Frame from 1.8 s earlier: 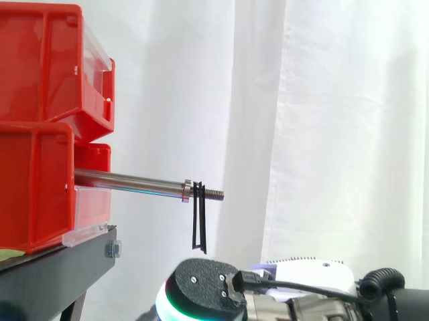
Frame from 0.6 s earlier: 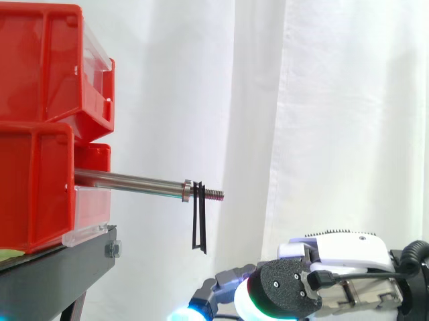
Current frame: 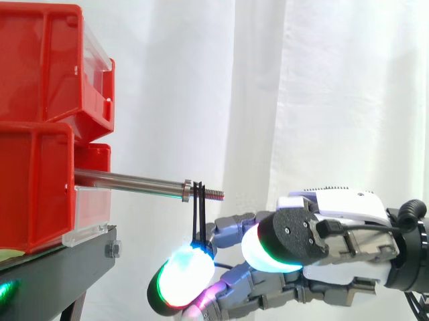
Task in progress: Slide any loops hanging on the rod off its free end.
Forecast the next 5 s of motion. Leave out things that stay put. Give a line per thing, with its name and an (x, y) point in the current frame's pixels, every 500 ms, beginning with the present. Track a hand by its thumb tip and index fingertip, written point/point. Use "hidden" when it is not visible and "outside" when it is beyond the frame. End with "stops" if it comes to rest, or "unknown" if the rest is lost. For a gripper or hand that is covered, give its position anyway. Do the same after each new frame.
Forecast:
black rubber loop: (202, 219) (202, 219) (210, 213) (215, 213) (222, 217) (243, 217) (276, 186) (309, 155) (324, 131) (325, 117) (328, 123)
black rubber loop: (199, 216) (199, 216) (207, 211) (212, 211) (217, 216) (239, 216) (272, 187) (305, 157) (321, 135) (324, 122) (326, 124)
black rubber loop: (197, 215) (197, 215) (204, 210) (209, 210) (215, 215) (235, 216) (269, 187) (302, 158) (318, 139) (321, 130) (324, 125)
five-fingered robot hand: (250, 253)/(193, 269) (234, 219)/(191, 231) (229, 226)/(204, 231) (226, 231)/(211, 232) (229, 233)/(218, 236) (253, 231)/(237, 231) (290, 196)/(270, 195) (326, 161)/(304, 158) (343, 138)/(319, 138) (347, 127)/(321, 130) (354, 128)/(325, 127)

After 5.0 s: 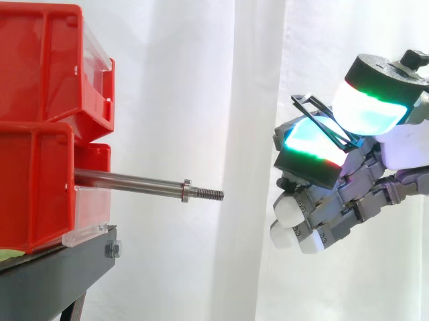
black rubber loop: (328, 123) (337, 131) (349, 136) (353, 130) (355, 128) (358, 118) (359, 107) (356, 115) (358, 113) (359, 108) (361, 115)
black rubber loop: (326, 124) (332, 136) (346, 144) hidden hidden hidden hidden hidden hidden hidden hidden
black rubber loop: (324, 125) (329, 130) (339, 132) hidden hidden hidden hidden hidden hidden hidden hidden
five-fingered robot hand: (354, 128)/(325, 127) (357, 121)/(324, 130) (359, 126)/(329, 127) (358, 126)/(330, 127) (357, 126)/(332, 128) (359, 116)/(336, 121) (358, 105)/(340, 114) (364, 108)/(340, 113) (363, 107)/(339, 113) (360, 106)/(339, 111) (373, 102)/(343, 106)

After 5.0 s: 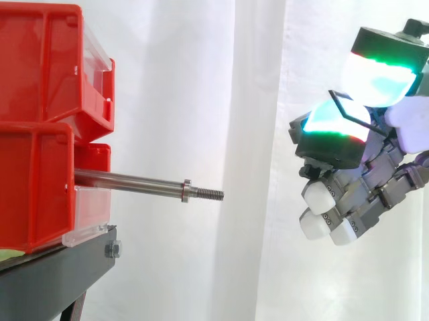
black rubber loop: (361, 115) (363, 110) (365, 108) (364, 109) (364, 110) (364, 110) (364, 111) (364, 109) (368, 96) (369, 82) (368, 78)
five-fingered robot hand: (373, 102)/(343, 106) (375, 97)/(346, 101) (379, 96)/(347, 100) (379, 92)/(347, 101) (375, 92)/(347, 101) (371, 92)/(347, 102) (370, 94)/(347, 102) (371, 91)/(347, 99) (369, 88)/(347, 97) (364, 87)/(348, 96) (359, 86)/(349, 96)

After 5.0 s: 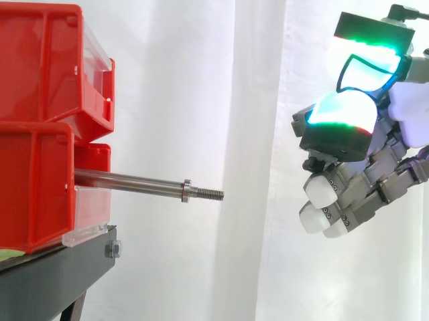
black rubber loop: (368, 78) (368, 78) (365, 80) (365, 80) (365, 80) (365, 80) (368, 71) (372, 59) (397, 87) (412, 105) (406, 91)
five-fingered robot hand: (359, 86)/(349, 96) (359, 86)/(349, 96) (356, 88)/(347, 98) (356, 88)/(347, 98) (356, 88)/(347, 98) (356, 88)/(347, 98) (360, 78)/(351, 87) (366, 65)/(357, 74) (391, 92)/(381, 100) (406, 108)/(395, 116) (400, 95)/(390, 104)

